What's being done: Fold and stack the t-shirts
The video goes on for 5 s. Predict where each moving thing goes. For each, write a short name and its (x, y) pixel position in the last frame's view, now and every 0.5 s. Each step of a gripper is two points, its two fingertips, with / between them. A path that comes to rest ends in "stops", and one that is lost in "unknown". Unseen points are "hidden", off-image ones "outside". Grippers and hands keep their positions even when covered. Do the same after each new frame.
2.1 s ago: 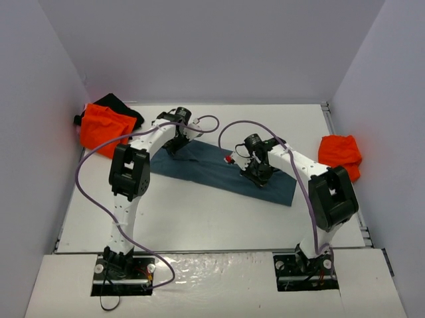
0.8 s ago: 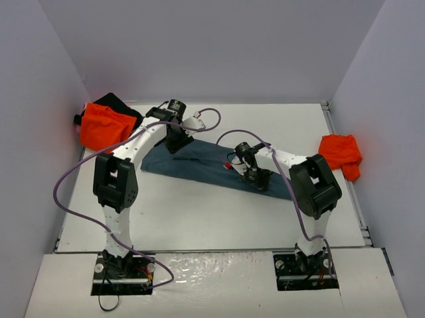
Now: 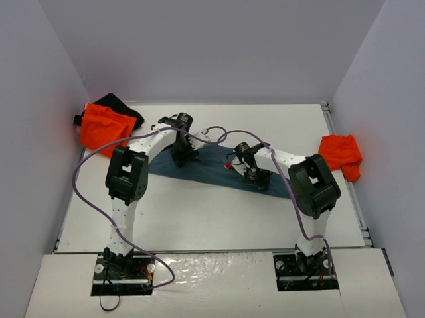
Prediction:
blue-grey t-shirt: (217, 164) (217, 164) (217, 164) (217, 164) (218, 164) (219, 163) (221, 162) (222, 162) (222, 162) (216, 167) (207, 177)
robot's left gripper: (178, 159)/(181, 166) (178, 157)/(181, 163) (181, 151)/(181, 153) (187, 142)/(188, 143) (197, 142)/(197, 143) (199, 121)/(202, 130) (188, 141)/(188, 142) (184, 159)/(185, 160) (184, 160)/(184, 161) (179, 155)/(180, 156) (176, 148)/(177, 149)
robot's right gripper: (265, 189)/(266, 188) (265, 189)/(266, 188) (265, 189)/(266, 188) (265, 189)/(266, 188) (266, 189)/(267, 188) (268, 188)/(268, 187) (269, 182)/(269, 181) (269, 156)/(270, 155) (278, 177)/(279, 176) (272, 191)/(273, 190) (224, 221)/(224, 220)

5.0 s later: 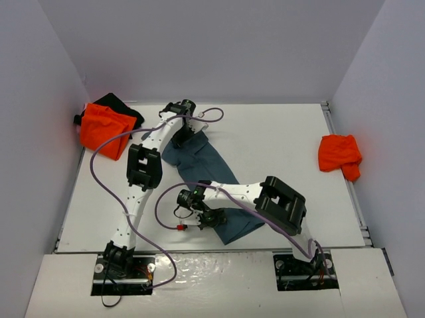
blue-grey t-shirt: (207, 178) (206, 175) (203, 174) (203, 173) (201, 175) (196, 183) (196, 182) (196, 182) (196, 182) (199, 182) (210, 184)
robot's left gripper: (176, 148)/(177, 149) (178, 141)/(179, 141) (158, 129)/(158, 130) (158, 155)/(159, 156) (156, 145)/(157, 146) (159, 142)/(160, 143) (161, 125)/(162, 127) (165, 133)/(165, 134) (166, 139)/(167, 140) (180, 136)/(181, 137) (181, 124)/(189, 134)
robot's right gripper: (225, 221)/(224, 220) (222, 218)/(222, 216) (228, 163)/(229, 162) (232, 189)/(232, 187) (231, 227)/(231, 225) (214, 237)/(213, 236) (209, 204)/(209, 203) (225, 152)/(226, 151) (233, 156)/(234, 154) (227, 166)/(227, 164) (225, 156)/(226, 153)

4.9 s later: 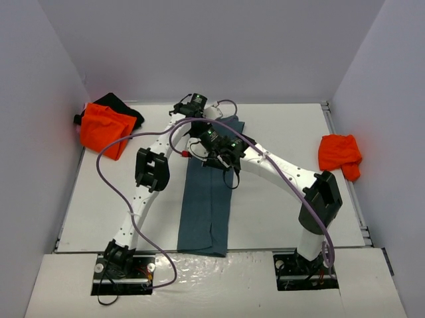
blue-grey t-shirt: (210, 184) (210, 184) (210, 184) (210, 184) (210, 184) (213, 164) (219, 152) stops
robot's left gripper: (188, 129)/(194, 136) (143, 99)/(154, 107) (147, 132)/(155, 138) (142, 138)/(149, 142) (142, 139)/(148, 142) (143, 137)/(149, 141) (143, 138)/(149, 141) (143, 137)/(150, 141) (139, 136)/(146, 140) stops
robot's right gripper: (224, 162)/(225, 160) (245, 118)/(246, 116) (218, 183)/(221, 172) (222, 216)/(222, 213) (204, 196)/(204, 195) (209, 178)/(209, 177) (220, 157)/(220, 154) (207, 167)/(209, 156) (216, 204)/(217, 193) (213, 213)/(214, 202) (212, 219)/(213, 207)

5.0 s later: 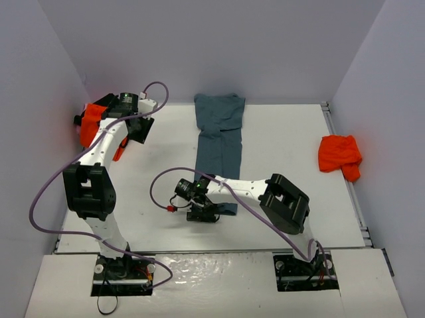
robot's left gripper: (138, 138)/(145, 141) (145, 141)/(152, 144) (178, 185)/(182, 187) (182, 200)/(186, 200) (189, 205)/(192, 205) (192, 205)/(195, 205) (192, 206)/(196, 206) (192, 205)/(196, 205) (195, 207)/(196, 207) (194, 204)/(195, 204) (195, 199)/(195, 199)
robot's right gripper: (212, 219)/(213, 207) (214, 204)/(215, 191) (254, 167)/(265, 159) (244, 197)/(252, 195) (237, 202)/(243, 203) (235, 207)/(240, 208) (231, 210)/(237, 211) (230, 213)/(234, 215) (232, 215)/(233, 215) (236, 204)/(237, 204) (237, 195)/(238, 194)

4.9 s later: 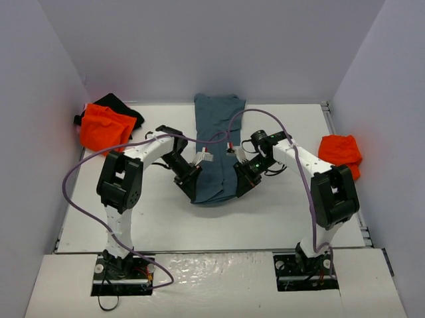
blue-grey t-shirt: (218, 150) (217, 151) (217, 148) (217, 145) (218, 145) (218, 145) (218, 143) stops
robot's left gripper: (194, 200)/(195, 201) (193, 192)/(193, 193) (193, 186)/(193, 187) (197, 171)/(198, 172) (195, 161)/(196, 161) (199, 155)/(199, 155) (197, 145)/(197, 145) (194, 138)/(195, 138) (189, 134)/(198, 138) (190, 139)/(196, 141) (194, 173)/(199, 173)
robot's right gripper: (237, 196)/(237, 195) (238, 192)/(239, 191) (237, 187)/(238, 186) (231, 174)/(232, 173) (235, 169)/(236, 168) (232, 161)/(233, 161) (235, 149)/(236, 148) (231, 141)/(232, 141) (234, 143)/(242, 138) (238, 140)/(248, 133) (240, 173)/(246, 170)

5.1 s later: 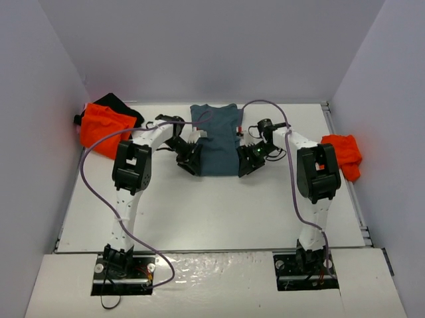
robot's right gripper: (239, 176)/(246, 174) (239, 178)/(244, 177) (235, 177)/(240, 177) (237, 178)/(242, 181) (242, 175)/(244, 180) (243, 166)/(248, 172) (229, 170)/(234, 175) (230, 177)/(233, 179) (238, 178)/(239, 179) stops

